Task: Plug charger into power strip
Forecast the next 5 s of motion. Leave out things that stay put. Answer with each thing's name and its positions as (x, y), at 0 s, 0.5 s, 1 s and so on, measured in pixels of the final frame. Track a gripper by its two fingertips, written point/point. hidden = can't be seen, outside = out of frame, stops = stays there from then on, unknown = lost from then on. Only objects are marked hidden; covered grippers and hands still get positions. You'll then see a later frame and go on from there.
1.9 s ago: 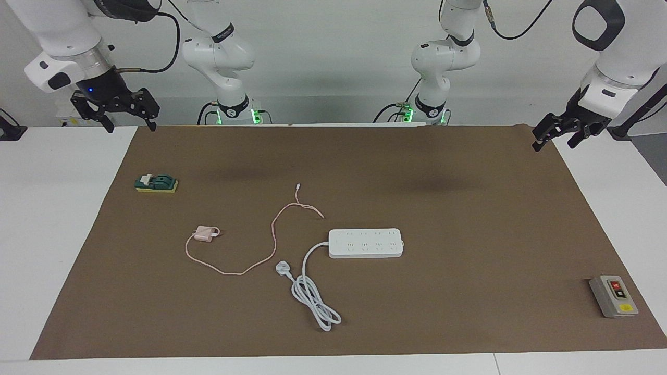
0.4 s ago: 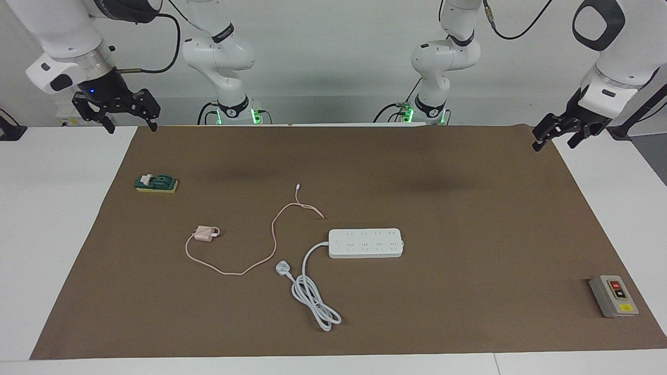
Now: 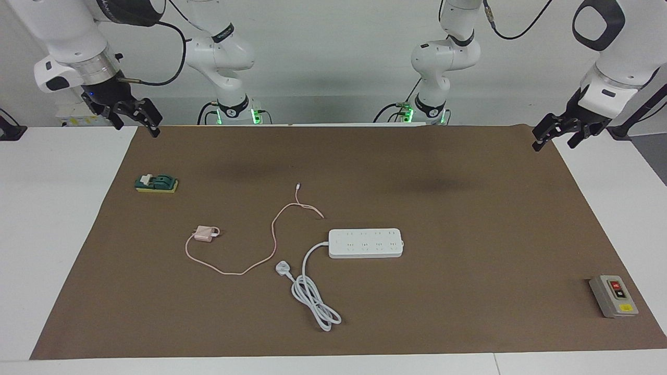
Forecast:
robot's left gripper: (538, 148)/(570, 145) (537, 148)/(570, 145) (526, 150)/(559, 148) (508, 160)/(543, 160) (500, 164)/(534, 164) (465, 154)/(491, 162) (423, 149)/(433, 167) (391, 149)/(391, 170) (379, 165)/(375, 185) (356, 169)/(353, 187) (344, 169)/(342, 186)
robot's right gripper: (122, 127)/(156, 135) (139, 134)/(158, 151) (153, 159)/(159, 181) (165, 178)/(166, 203) (178, 202)/(175, 228) (181, 208)/(176, 234) (190, 211)/(184, 236) (195, 214)/(189, 239) (205, 220)/(200, 245) stops

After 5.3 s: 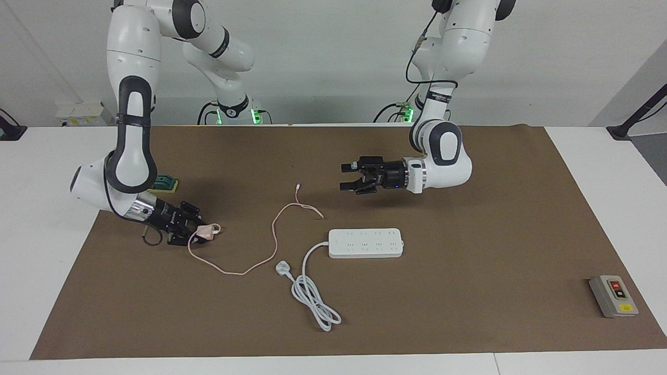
pink charger: (206, 231) (213, 230) (231, 223) (262, 212) (300, 199) (330, 192) (349, 189) (355, 189) stops
robot's left gripper: (343, 169)/(341, 187) (346, 171)/(344, 189) (355, 176)/(352, 193) (355, 176)/(352, 193) (356, 177)/(353, 194) (355, 176)/(352, 194) (353, 177)/(351, 194) stops
robot's right gripper: (208, 228)/(206, 241) (215, 228)/(213, 241) (230, 222)/(229, 236) (260, 206)/(261, 220) (297, 195)/(300, 209) (328, 187)/(332, 200) (348, 185)/(352, 198) stops

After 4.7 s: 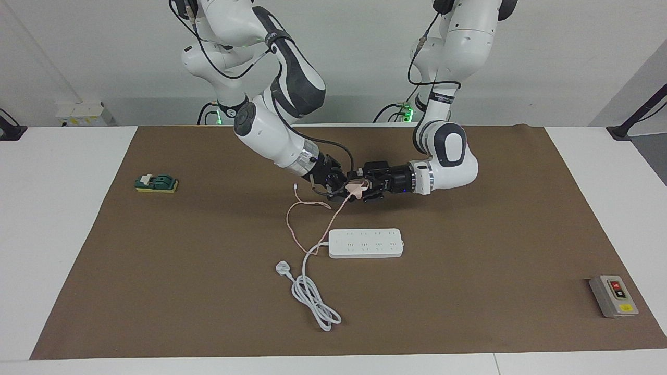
pink charger: (355, 190) (355, 191) (355, 192) (354, 192) (358, 195) (369, 201) (393, 203) (435, 192) (479, 181) (517, 178) (569, 166)
robot's left gripper: (349, 177)/(348, 195) (346, 182)/(346, 193) (346, 185)/(345, 192) (345, 185)/(345, 192) (348, 187)/(348, 194) (362, 202)/(363, 208) (383, 200)/(387, 204) (424, 192)/(432, 194) (473, 178)/(483, 180) (496, 180)/(506, 181) (562, 164)/(575, 166)
robot's right gripper: (350, 186)/(353, 199) (350, 185)/(353, 198) (350, 185)/(353, 198) (345, 179)/(351, 203) (317, 191)/(320, 217) (279, 191)/(283, 217) (234, 187)/(247, 208) (184, 182)/(210, 192) (144, 164)/(180, 163) (129, 127)/(168, 124) (118, 123)/(159, 122)

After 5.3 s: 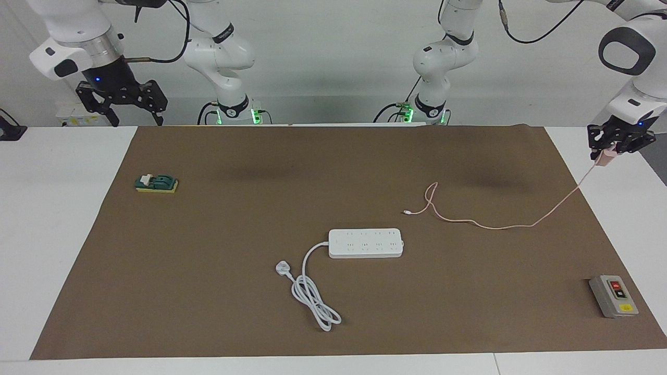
pink charger: (607, 156) (572, 167) (523, 177) (464, 189) (425, 206) (414, 224) (401, 230) (399, 229) (398, 227) stops
robot's left gripper: (594, 156)/(607, 158) (568, 168)/(579, 166) (513, 181)/(518, 175) (455, 191)/(454, 182) (422, 211)/(419, 202) (410, 232)/(408, 222) (398, 235)/(397, 226) (397, 236)/(395, 227) (396, 233)/(394, 224) stops

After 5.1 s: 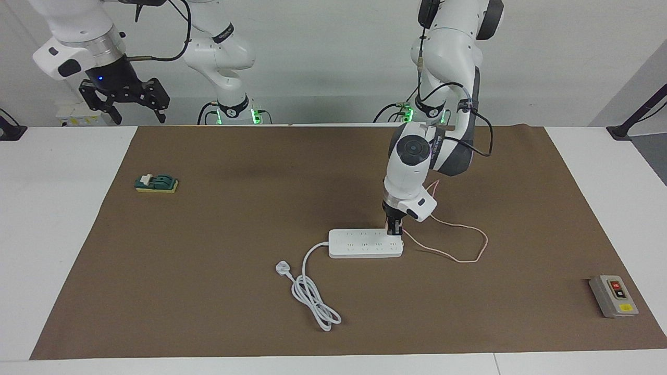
robot's left gripper: (390, 233)/(389, 224) (390, 233)/(388, 224) (390, 234)/(389, 225) (390, 236)/(389, 227) (390, 236)/(389, 227) (390, 236)/(389, 227) (390, 237)/(388, 228) (389, 237)/(389, 228) (387, 244)/(386, 227) (389, 248)/(387, 223) (405, 241)/(404, 215)

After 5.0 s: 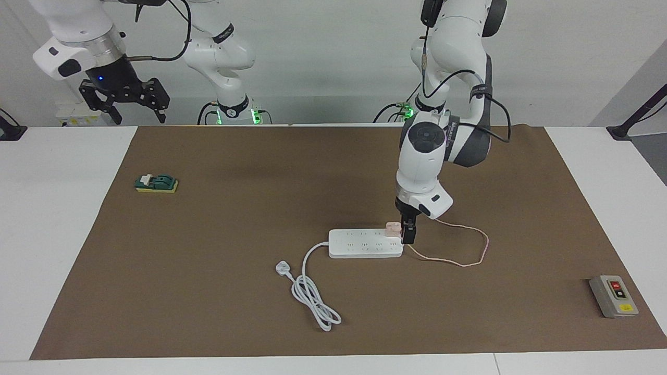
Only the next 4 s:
robot's left gripper: (404, 242)/(403, 216) (436, 226)/(438, 200) (479, 205)/(490, 182) (519, 171)/(544, 156) (533, 141)/(564, 133) (522, 130)/(554, 124) (517, 124)/(551, 121) (517, 127)/(551, 124) (512, 128)/(546, 125)

